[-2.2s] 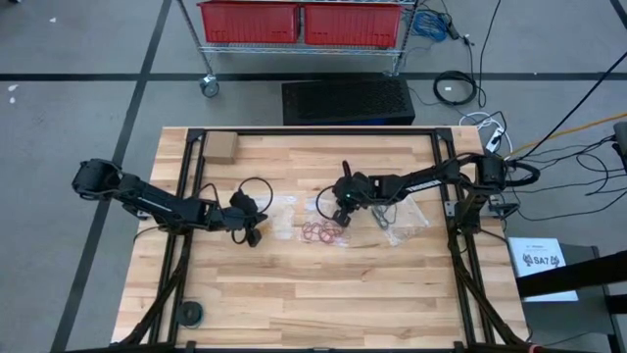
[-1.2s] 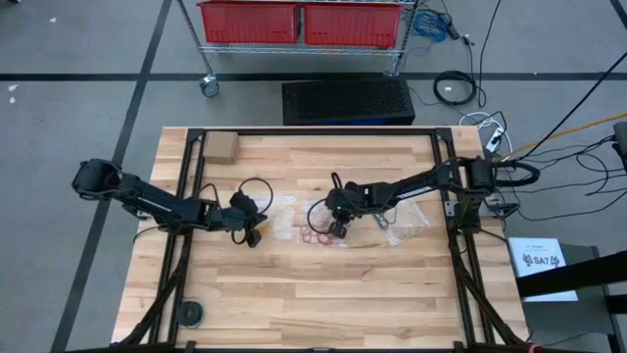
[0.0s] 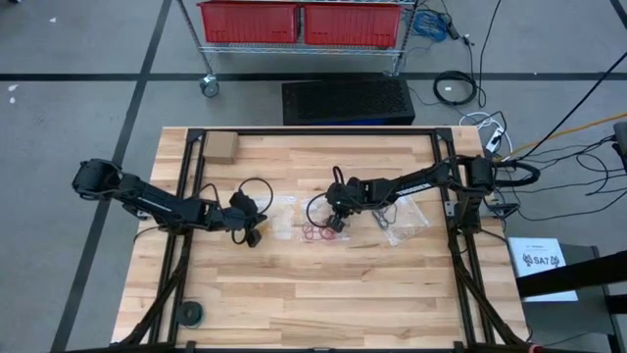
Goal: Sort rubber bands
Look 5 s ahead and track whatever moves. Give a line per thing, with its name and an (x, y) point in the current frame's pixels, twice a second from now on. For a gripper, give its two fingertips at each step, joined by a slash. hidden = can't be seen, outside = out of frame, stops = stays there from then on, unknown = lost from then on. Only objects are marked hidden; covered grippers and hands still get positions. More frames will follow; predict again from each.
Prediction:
clear bag with black rubber bands: (400, 217) (400, 217) (400, 217) (398, 217) (395, 218) (391, 219) (390, 220) stops
robot's right gripper: (333, 207)/(333, 207) (330, 208)/(330, 208) (354, 226)/(354, 226) (398, 215)/(398, 215) (391, 221)/(391, 221) (395, 222)/(395, 222) (392, 219)/(392, 219) (392, 221)/(392, 221) stops

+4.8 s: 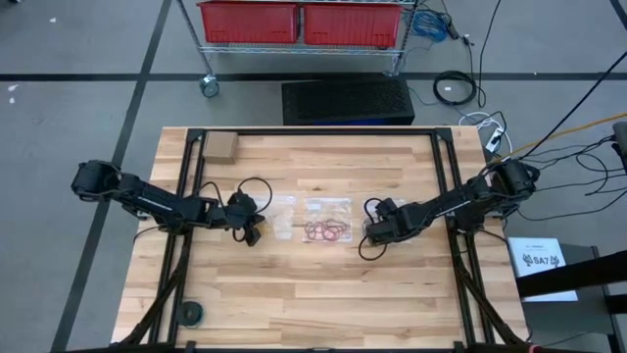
robot's left gripper: (263, 218)/(263, 218) (263, 218)/(263, 218) (264, 218)/(264, 218) (264, 216)/(264, 216) (270, 206)/(270, 206) (259, 191)/(259, 191) (246, 181)/(246, 181) (244, 185)/(244, 185) (243, 185)/(243, 185) (242, 178)/(242, 178) (239, 173)/(239, 174)
robot's right gripper: (388, 223)/(388, 223) (386, 221)/(386, 221) (387, 221)/(387, 221) (387, 221)/(387, 221) (380, 216)/(380, 216) (366, 203)/(366, 203) (376, 189)/(376, 189) (388, 194)/(388, 194) (389, 196)/(389, 196) (390, 189)/(390, 189) (391, 197)/(391, 197)

